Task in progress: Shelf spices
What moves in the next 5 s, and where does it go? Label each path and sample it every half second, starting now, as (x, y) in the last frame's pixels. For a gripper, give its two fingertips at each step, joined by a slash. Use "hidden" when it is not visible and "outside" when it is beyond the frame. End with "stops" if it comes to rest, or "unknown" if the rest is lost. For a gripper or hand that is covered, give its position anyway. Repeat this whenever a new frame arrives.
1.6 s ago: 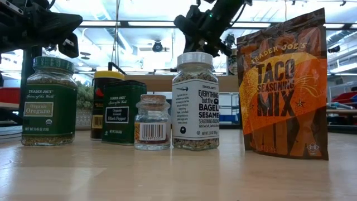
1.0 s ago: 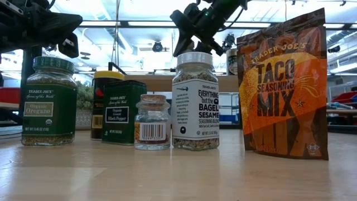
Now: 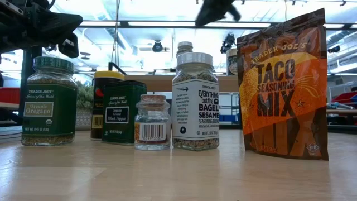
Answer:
robot's left gripper: (81, 20)/(81, 20) (81, 20)/(81, 20) (81, 20)/(81, 20) (81, 20)/(81, 20) (81, 20)/(81, 20) (83, 19)/(83, 19) (108, 28)/(108, 28) (172, 26)/(172, 26) (202, 56)/(202, 56) (182, 60)/(182, 60) (168, 41)/(168, 41)
robot's right gripper: (196, 24)/(198, 25) (222, 53)/(222, 53) (205, 60)/(205, 60) (201, 61)/(201, 61) (207, 55)/(207, 55) (229, 15)/(229, 15) (256, 48)/(256, 48) (259, 47)/(259, 47) stops

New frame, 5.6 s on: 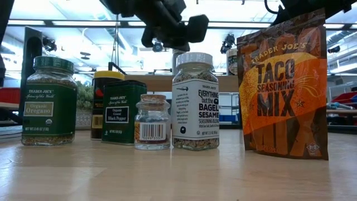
robot's left gripper: (188, 50)/(188, 50) (176, 57)/(176, 57) (169, 26)/(169, 26) (165, 29)/(165, 29) (170, 41)/(170, 41) (182, 45)/(182, 45) (179, 62)/(179, 62) (172, 67)/(172, 67) (170, 64)/(170, 64) (162, 61)/(162, 61) (147, 47)/(147, 47)
robot's right gripper: (257, 44)/(257, 44) (257, 44)/(257, 44) (255, 43)/(255, 43) (224, 24)/(224, 24) (187, 30)/(187, 30) (179, 48)/(179, 48) (179, 57)/(179, 57) (179, 61)/(179, 61) (180, 60)/(180, 60) (182, 59)/(182, 59) (186, 62)/(186, 62)

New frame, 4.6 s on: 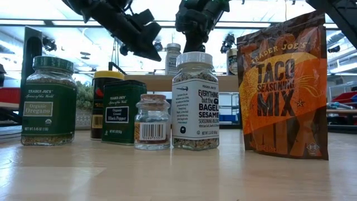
white-lidded bagel seasoning jar: (173, 59) (173, 59) (173, 59) (173, 59) (171, 59) (160, 58) (149, 57) (141, 56) (138, 56) stops
robot's left gripper: (161, 59)/(161, 59) (140, 46)/(140, 46) (118, 39)/(118, 39) stops
robot's right gripper: (182, 59)/(182, 59) (186, 63)/(186, 63) (197, 54)/(197, 54) (244, 23)/(244, 23) (209, 41)/(209, 41) (181, 59)/(181, 59) (158, 61)/(158, 61) (149, 56)/(149, 56) (147, 54)/(147, 54) (145, 51)/(145, 51) (148, 54)/(148, 54)

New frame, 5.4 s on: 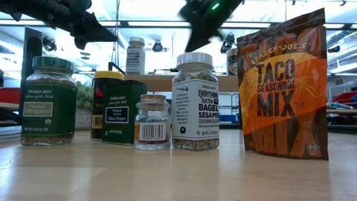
white-lidded bagel seasoning jar: (136, 56) (136, 56) (133, 56) (129, 57) (126, 58) stops
robot's left gripper: (117, 39)/(117, 39) (117, 41)/(117, 41) (117, 40)/(117, 40) (117, 38)/(117, 38) (117, 38)/(117, 38) (115, 36)/(115, 36) (112, 42)/(112, 42) (112, 37)/(112, 37) (111, 26)/(111, 26) (87, 1)/(87, 1) outside
robot's right gripper: (186, 52)/(186, 52) (213, 39)/(213, 39) (154, 61)/(154, 61) (138, 64)/(138, 64) (135, 64)/(135, 64) (152, 58)/(152, 58) (207, 35)/(207, 35) (245, 32)/(245, 32) (229, 37)/(229, 37) outside outside/(161, 7)

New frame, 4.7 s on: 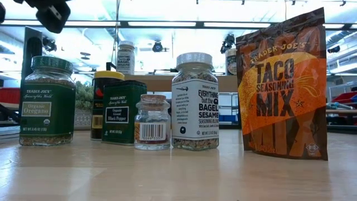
white-lidded bagel seasoning jar: (195, 102) (194, 101) (193, 101) (196, 109) (199, 119) (203, 129) (206, 131) (194, 130) (193, 130) (195, 129) (196, 128)
robot's right gripper: outside outside/(168, 13) (203, 56)/(183, 64) (199, 70)/(185, 74) (170, 55)/(184, 66) (175, 88)/(195, 96) (179, 114)/(200, 119) (167, 116)/(187, 120) (171, 114)/(188, 118) (166, 96)/(182, 102) (167, 96)/(188, 104)

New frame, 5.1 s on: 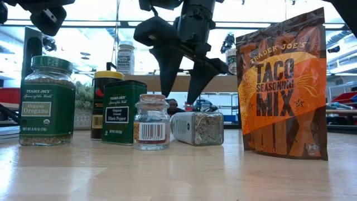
white-lidded bagel seasoning jar: (196, 128) (198, 128) (204, 128) (198, 89) (184, 49) (177, 48) (181, 57) (185, 66) (187, 72) stops
robot's right gripper: (166, 97)/(189, 104) (164, 97)/(195, 105) (173, 134)/(200, 137) (168, 118)/(186, 120) (160, 21)/(174, 22) (166, 46)/(178, 44) (157, 56)/(169, 54) (150, 46)/(173, 42) (153, 32)/(172, 26) outside outside

